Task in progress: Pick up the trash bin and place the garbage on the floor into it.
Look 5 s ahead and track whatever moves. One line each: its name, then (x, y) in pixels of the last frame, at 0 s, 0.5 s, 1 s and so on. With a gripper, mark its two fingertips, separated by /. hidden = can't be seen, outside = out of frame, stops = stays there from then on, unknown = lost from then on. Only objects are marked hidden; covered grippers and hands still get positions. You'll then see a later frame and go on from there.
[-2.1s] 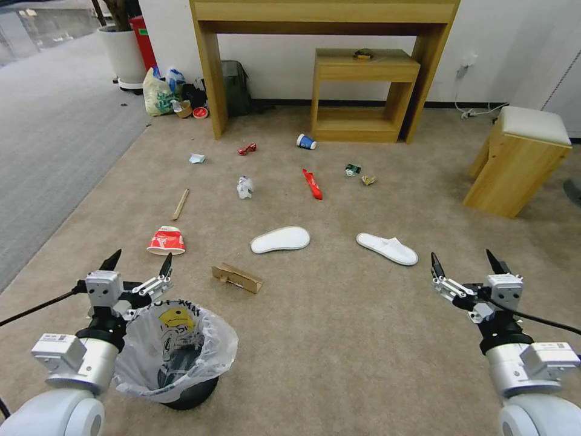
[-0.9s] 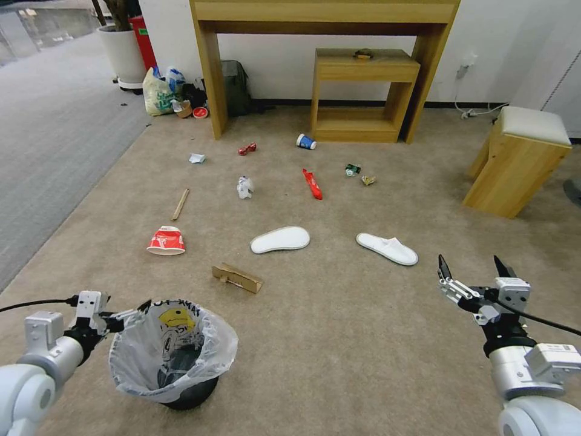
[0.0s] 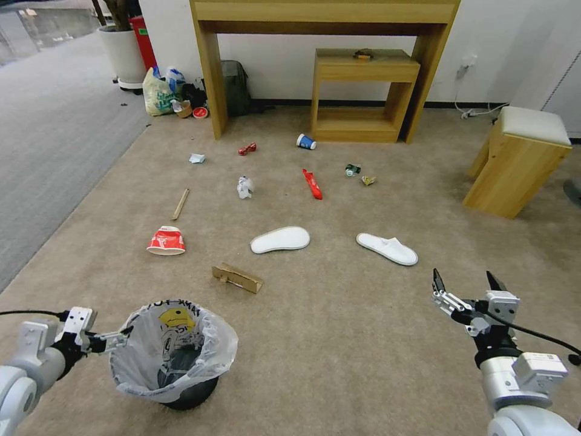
trash bin with plastic liner: (174, 353) (174, 353) (174, 353) (177, 352) (181, 350) (185, 324) (188, 307) (192, 306) (194, 308) stops
red paper noodle cup: (166, 241) (166, 241) (166, 241) (166, 241) (166, 241) (166, 241) (166, 241) (166, 241) (164, 245) (158, 263) (162, 281)
brown cardboard piece: (237, 278) (237, 278) (237, 278) (237, 278) (237, 278) (237, 278) (237, 278) (237, 278) (236, 280) hidden (242, 330)
white slipper: (281, 240) (281, 240) (281, 240) (281, 240) (281, 240) (281, 240) (281, 240) (281, 240) (280, 244) (281, 261) (290, 278)
robot's left gripper: (91, 325)/(133, 331) (100, 340)/(141, 343) (110, 344)/(143, 347) (129, 347)/(139, 348) (136, 347)/(137, 347) (140, 317)/(140, 317) (144, 306)/(144, 306) (148, 307)/(148, 307) stops
robot's right gripper: (489, 274)/(435, 271) (487, 279)/(434, 275) (488, 281)/(435, 277) (491, 281)/(438, 276) (492, 280)/(439, 275) (500, 274)/(446, 268) (503, 264)/(446, 260) stops

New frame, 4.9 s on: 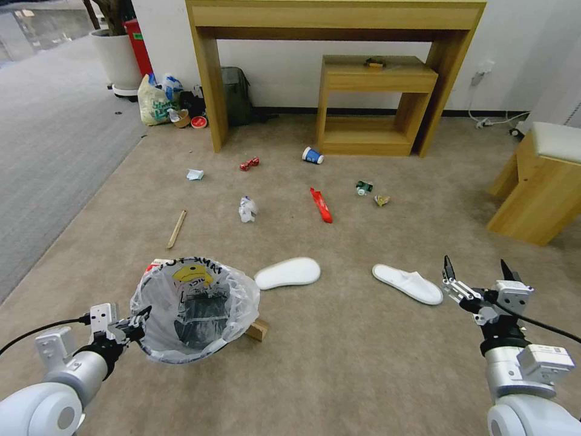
red paper noodle cup: (161, 275) (170, 294) (190, 309) (219, 317) (254, 319) (288, 319) (293, 319) stops
brown cardboard piece: (239, 323) (254, 348) (280, 367) (314, 378) (356, 376) (394, 376) (399, 376) (401, 376) (401, 376) (401, 376) hidden
white slipper: (288, 273) (302, 292) (327, 309) (357, 316) (393, 315) (425, 314) (429, 314) stops
robot's right gripper: (503, 263)/(447, 258) (501, 263)/(444, 259) (498, 265)/(442, 261) (496, 266)/(441, 262) (495, 266)/(440, 263) (487, 267)/(434, 264) (415, 291)/(379, 301) (374, 313)/(356, 342) (345, 314)/(334, 345) (335, 311)/(323, 339) (324, 310)/(313, 331)

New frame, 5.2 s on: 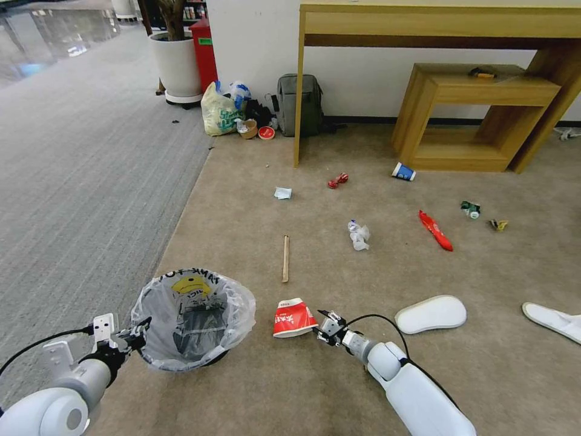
trash bin with plastic liner: (192, 320) (189, 317) (186, 314) (192, 310) (200, 311) (203, 312) (203, 311) (204, 311) (204, 312) (203, 314) (203, 317)
red paper noodle cup: (294, 319) (302, 299) (309, 279) (283, 233) (219, 248) (192, 281) (198, 291) (205, 313) (210, 328) (209, 331) (209, 334)
robot's left gripper: (150, 321)/(150, 320) (150, 320)/(150, 320) (148, 316)/(148, 316) (147, 304)/(147, 304) (161, 306)/(161, 306) (162, 306)/(162, 306) (163, 305)/(163, 305) (163, 305)/(163, 305) (161, 307)/(161, 307) (159, 311)/(160, 311) (158, 315)/(158, 315)
robot's right gripper: (320, 312)/(312, 326) (316, 316)/(316, 316) (321, 303)/(321, 303) (329, 228)/(329, 228) (236, 254)/(236, 254) (219, 297)/(218, 298) (229, 300)/(229, 300) (239, 281)/(219, 285) (302, 256)/(272, 271) (361, 317)/(348, 349) (407, 359)/(397, 393)

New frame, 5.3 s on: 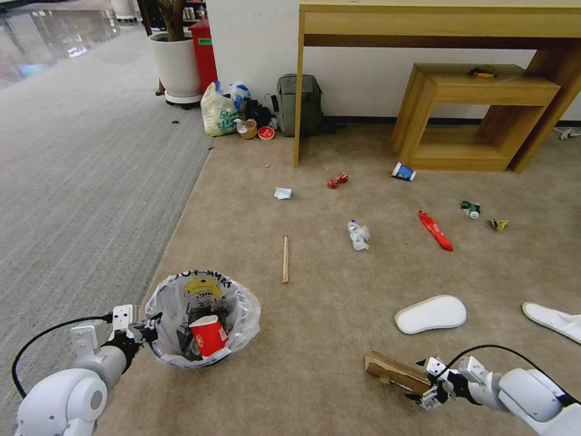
trash bin with plastic liner: (202, 319) (205, 320) (208, 319) (211, 319) (215, 320) (225, 325) (236, 328) (235, 326) (229, 324) (220, 325) (220, 326)
red paper noodle cup: (209, 336) (211, 337) (213, 336) (216, 336) (219, 336) (227, 342) (238, 346) (239, 345) (234, 340) (227, 340) (227, 340)
brown cardboard piece: (401, 376) (401, 376) (392, 339) (381, 293) (352, 250) (260, 231) (213, 269) (222, 314) (219, 322) (212, 322) (211, 323)
white slipper: (431, 314) (431, 314) (431, 314) (431, 314) (431, 314) (431, 314) (431, 314) (431, 314) (431, 314) (430, 314) (411, 315)
robot's left gripper: (161, 316)/(161, 316) (163, 315)/(163, 315) (165, 316)/(165, 316) (168, 314)/(168, 314) (175, 314)/(175, 314) (184, 317)/(184, 317) (197, 320)/(197, 320) (197, 319)/(197, 319) (189, 317)/(189, 317) (178, 320)/(178, 320) (177, 321)/(177, 321)
robot's right gripper: (419, 364)/(408, 396) (403, 370)/(396, 385) (398, 384)/(398, 384) (392, 343)/(392, 343) (343, 246)/(343, 246) (253, 243)/(253, 243) (211, 288)/(211, 288) (224, 299)/(214, 312) (291, 257)/(265, 278) (377, 262)/(344, 275) (390, 260)/(357, 270)

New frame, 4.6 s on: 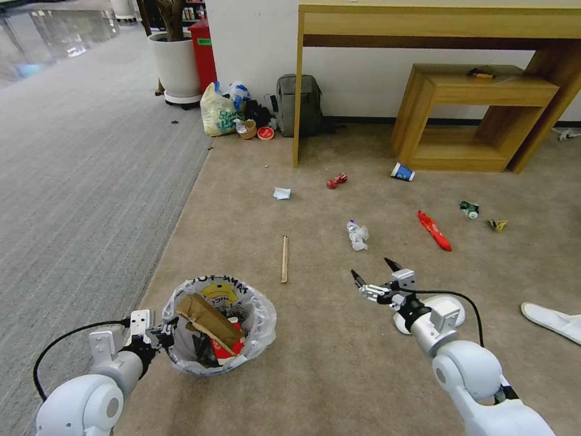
white slipper: (429, 314) (407, 315) (384, 316) (366, 316) (354, 316) (342, 315) (340, 315) stops
robot's right gripper: (386, 260)/(353, 272) (391, 260)/(358, 270) (398, 265)/(364, 276) (398, 270)/(365, 279) (393, 285)/(362, 290) (393, 323)/(373, 309) (434, 294)/(404, 303) (373, 306)/(365, 336) (362, 304)/(360, 333) (355, 302)/(352, 330) (351, 305)/(350, 334)

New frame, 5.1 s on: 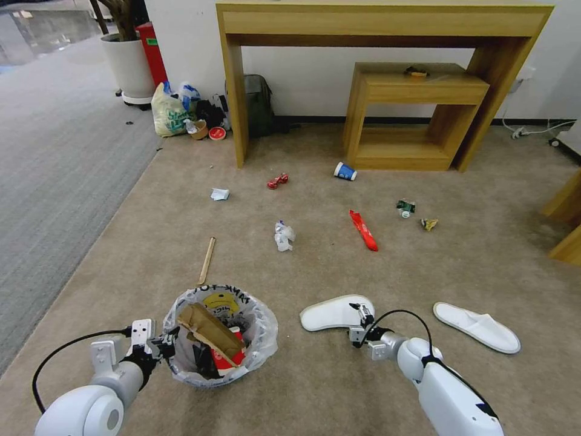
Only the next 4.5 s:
trash bin with plastic liner: (220, 336) (220, 336) (221, 336) (222, 335) (225, 333) (236, 334) (237, 335) (237, 333) stops
red paper noodle cup: (227, 350) (228, 349) (228, 349) (229, 349) (230, 348) (240, 349) (240, 349) (240, 347) stops
brown cardboard piece: (211, 332) (211, 332) (212, 332) (213, 331) (215, 329) (226, 331) (227, 332) (226, 330) stops
white slipper: (337, 312) (337, 311) (338, 310) (332, 285) (316, 226) (226, 244) (202, 289) (209, 318) (220, 343) (221, 355)
robot's left gripper: (178, 330)/(178, 330) (180, 330)/(180, 330) (179, 330)/(179, 330) (179, 328)/(179, 328) (181, 325)/(181, 325) (196, 325)/(196, 325) stops
robot's right gripper: (351, 305)/(350, 333) (354, 297)/(352, 324) (351, 302)/(349, 315) (356, 296)/(356, 296) (344, 233)/(343, 233) (230, 260)/(230, 261) (215, 308)/(215, 308) (226, 327)/(225, 329) (239, 318)/(221, 339) (282, 271)/(251, 298)

